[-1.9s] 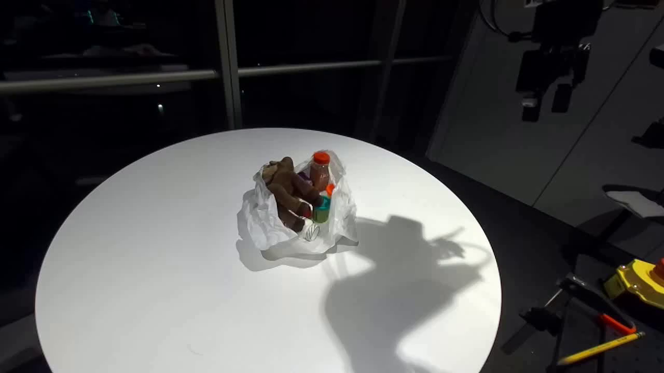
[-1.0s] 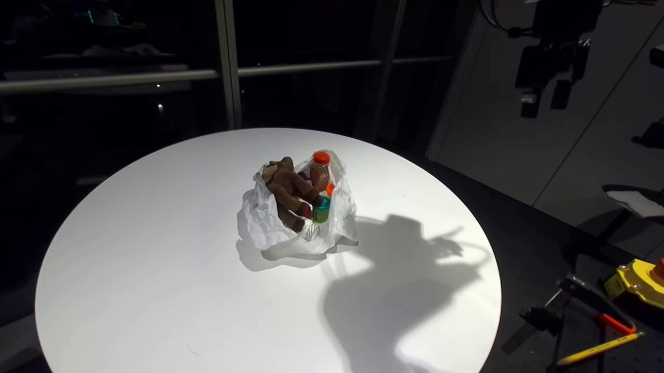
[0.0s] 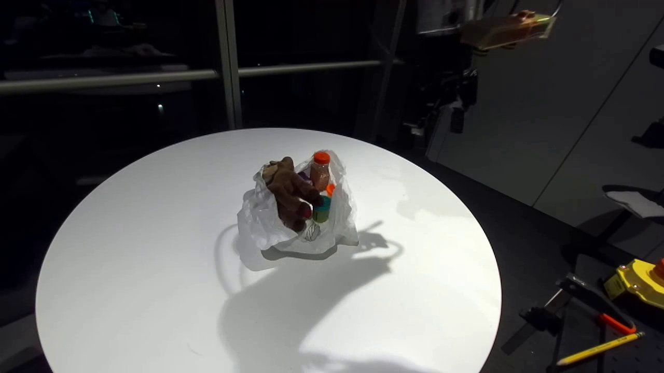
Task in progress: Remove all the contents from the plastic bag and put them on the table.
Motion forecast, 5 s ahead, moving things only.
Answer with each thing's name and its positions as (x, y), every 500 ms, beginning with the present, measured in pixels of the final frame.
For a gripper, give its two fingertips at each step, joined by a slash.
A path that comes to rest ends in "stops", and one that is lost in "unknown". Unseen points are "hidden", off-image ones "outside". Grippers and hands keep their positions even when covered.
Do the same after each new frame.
brown plush toy: (289, 193) (289, 193) (291, 195) (292, 197) (298, 195) (330, 164) (370, 161) (398, 193) (399, 204) stops
gripper: (460, 131)/(429, 145) (360, 162)/(325, 170) (323, 171)/(289, 177) (306, 181)/(277, 184) (300, 182)/(290, 183) (312, 143)/(309, 143) (377, 142)/(374, 142) (397, 187)/(394, 188) (407, 177)/(389, 183) (377, 143)/(343, 151) (348, 161)/(318, 172)

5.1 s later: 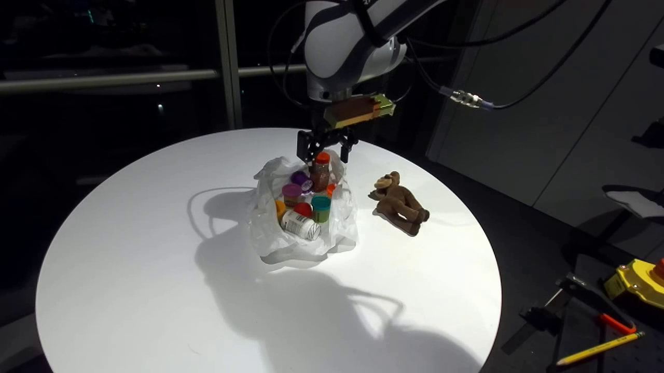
spice jar with red lid: (320, 172) (320, 172) (320, 172) (319, 172) (317, 173) (314, 170) (308, 152) (333, 131) (365, 154) (372, 187) (374, 192)
gripper: (344, 162)/(314, 173) (338, 162)/(311, 171) (335, 163)/(309, 170) (332, 161)/(305, 167) (326, 164)/(307, 168) (323, 162)/(308, 165) (317, 142)/(301, 144) (340, 107)/(323, 108) (380, 145)/(364, 147) (380, 179)/(364, 180) (383, 183)/(367, 184)

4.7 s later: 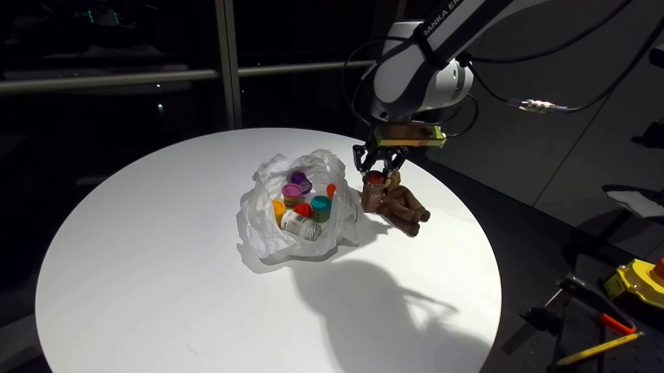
play dough tub with magenta lid: (292, 196) (292, 196) (292, 196) (292, 196) (292, 196) (292, 196) (292, 196) (292, 196) (292, 196) (295, 192) (296, 182)
gripper: (382, 183)/(366, 183) (384, 183)/(368, 184) (390, 182)/(368, 184) (387, 160)/(355, 164) (341, 171)/(310, 183) (318, 178)/(290, 193) (320, 172)/(292, 185) (317, 178)/(286, 184) (307, 189)/(274, 194) (301, 189)/(281, 191) (308, 182)/(289, 183)

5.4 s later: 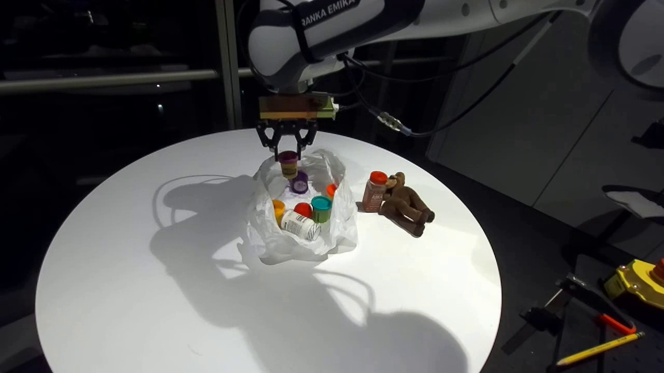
play dough tub with magenta lid: (288, 164) (272, 205) (259, 274) (254, 295) stops
gripper: (298, 158)/(279, 159) (281, 186)/(257, 191) (267, 267)/(241, 280) (262, 279)/(235, 294) (265, 269)/(223, 291) (295, 214)/(259, 241) (319, 189)/(298, 218) (314, 187)/(297, 211) (309, 194)/(292, 216) (298, 199)/(281, 222) (292, 196)/(274, 218)

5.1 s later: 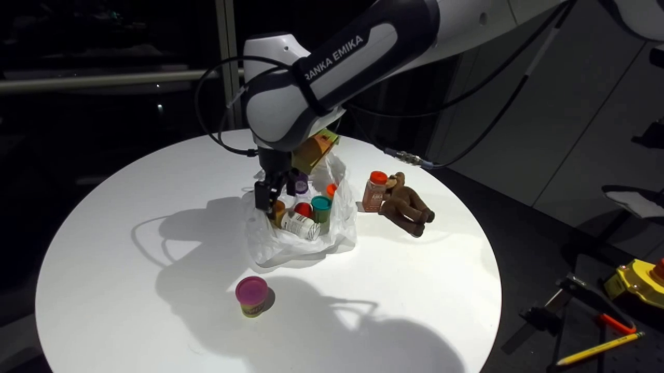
play dough tub with orange lid: (278, 212) (276, 212) (276, 208) (279, 199) (289, 187) (289, 226) (328, 286) (308, 294) stops
gripper: (291, 195)/(273, 217) (288, 199)/(271, 218) (278, 203)/(267, 215) (287, 189)/(275, 200) (297, 175)/(282, 188) (294, 208)/(277, 225) (340, 273)/(324, 296) (319, 284)/(300, 305) (315, 275)/(296, 295) (320, 254)/(285, 285) (332, 207)/(297, 228)

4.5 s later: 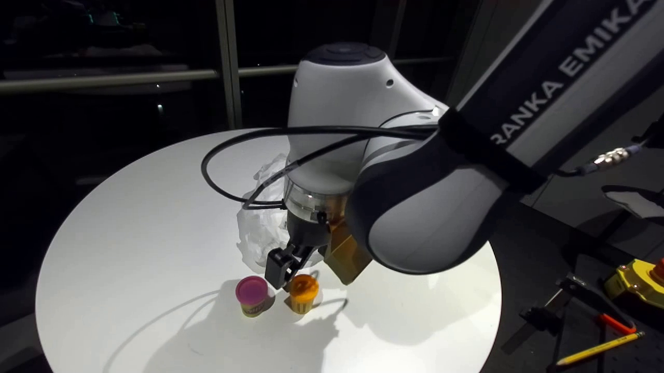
white pill bottle: hidden (301, 226) (301, 226) (301, 226) (301, 226) (301, 226) (301, 226) (301, 226) (302, 227) (301, 221) (315, 198)
gripper: (320, 257)/(286, 287) (330, 209)/(295, 230) (335, 202)/(304, 221) (323, 208)/(292, 225) (317, 209)/(287, 226) (311, 208)/(281, 225) (308, 212)/(277, 230) (318, 215)/(288, 233) (319, 223)/(299, 236) (313, 219)/(297, 229) (329, 196)/(311, 206)

